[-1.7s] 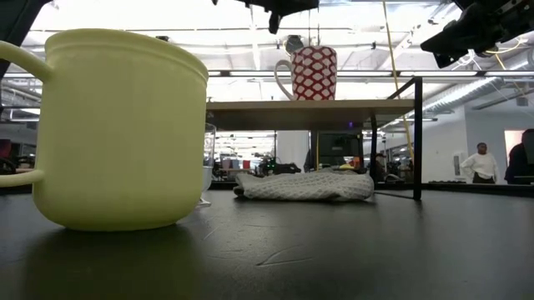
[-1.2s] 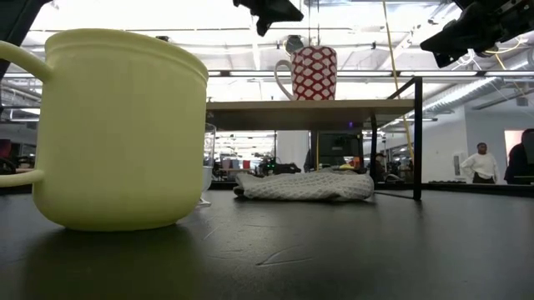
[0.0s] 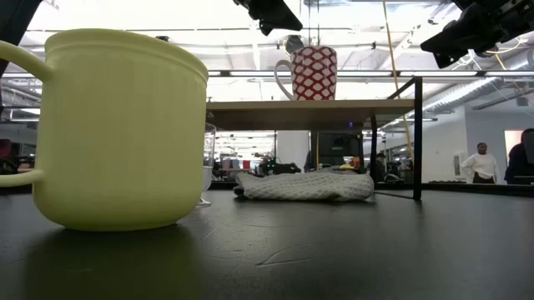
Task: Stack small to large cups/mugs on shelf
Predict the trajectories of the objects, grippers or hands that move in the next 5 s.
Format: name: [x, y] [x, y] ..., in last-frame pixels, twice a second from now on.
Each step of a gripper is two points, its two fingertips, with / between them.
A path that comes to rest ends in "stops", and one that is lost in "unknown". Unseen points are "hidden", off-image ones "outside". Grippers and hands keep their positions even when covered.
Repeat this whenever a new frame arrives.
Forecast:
red and white patterned mug: [312, 75] [312, 75] [312, 75] [312, 75] [312, 75] [312, 75] [312, 75] [310, 75] [308, 76] [305, 78] [295, 65]
left gripper: [302, 27]/[300, 30] [303, 21]/[303, 30] [304, 15]/[306, 30] [309, 38]/[308, 49] [310, 49]/[306, 58] [310, 49]/[306, 58] [311, 50]/[307, 58] [311, 52]/[308, 55] [311, 53]/[309, 55] [309, 55]/[306, 57] [298, 41]/[296, 43]

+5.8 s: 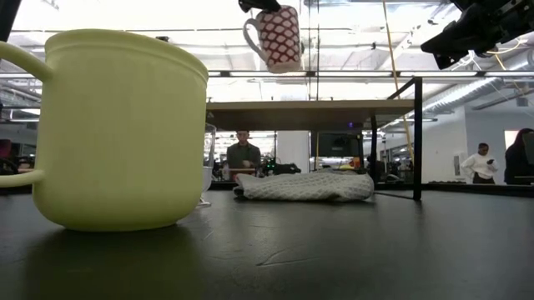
red and white patterned mug: [278, 39] [258, 43] [231, 36] [216, 50] [217, 55] [218, 68] [216, 70] [216, 70] [220, 72] [218, 67] [219, 72]
left gripper: [279, 10]/[276, 13] [258, 13]/[255, 16] [230, 5]/[228, 7] [218, 22]/[215, 24] [224, 25]/[222, 28] [231, 42]/[229, 44] [231, 43]/[229, 46] [231, 45]/[229, 47] [236, 47]/[232, 49] [233, 41]/[230, 43] [236, 48]/[232, 50]

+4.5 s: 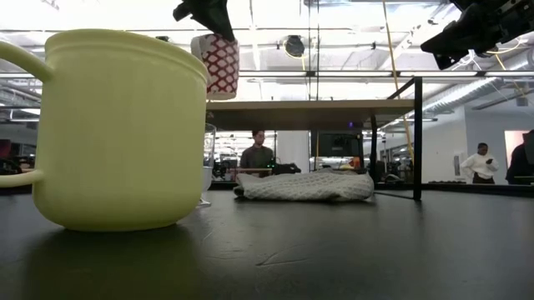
left gripper: [233, 41]/[230, 43] [236, 48]/[232, 50] [234, 51]/[231, 53] [234, 52]/[231, 53] [234, 52]/[231, 53] [234, 54]/[231, 55] [236, 56]/[229, 57] [237, 57]/[227, 58] [238, 58]/[225, 58] outside outside

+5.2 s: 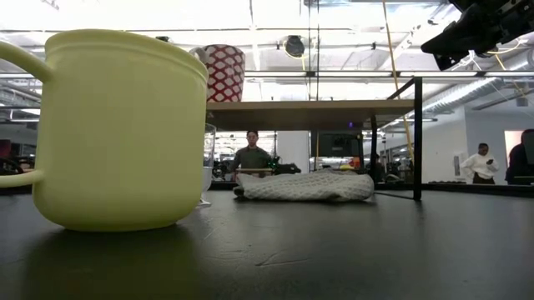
left gripper: outside outside outside outside outside outside [120, 19]/[118, 23] [115, 37]/[113, 40] [110, 51]/[108, 55] [105, 65]/[103, 69] [98, 59]/[99, 65]

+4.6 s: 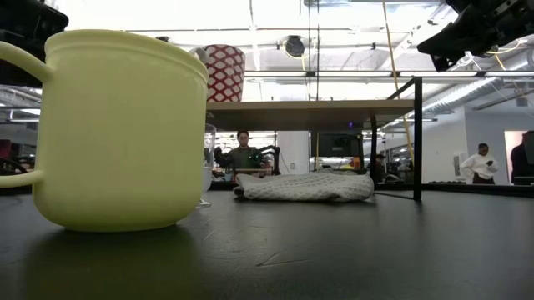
left gripper: [104, 68]/[102, 72] [97, 56]/[98, 63] [101, 35]/[106, 47] [97, 18]/[113, 30] [44, 37]/[91, 36] [37, 38]/[92, 29] [37, 30]/[100, 19] [51, 22]/[113, 20] outside outside [95, 20]/[110, 19]

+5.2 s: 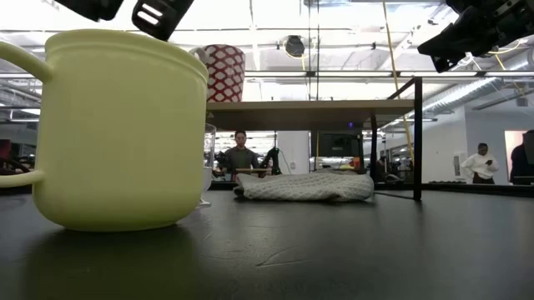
large pale yellow mug: [115, 130] [115, 130] [115, 130] [115, 130] [115, 129] [113, 128] [113, 135] [113, 135] [113, 135] [113, 135] [131, 140]
left gripper: [95, 20]/[110, 19] [78, 23]/[100, 20] [68, 22]/[97, 21] [48, 10]/[89, 28] [34, 21]/[97, 39] [29, 93]/[109, 71] [32, 89]/[113, 73] [32, 85]/[113, 72] [34, 84]/[112, 71] [39, 85]/[110, 72] [75, 88]/[93, 86]

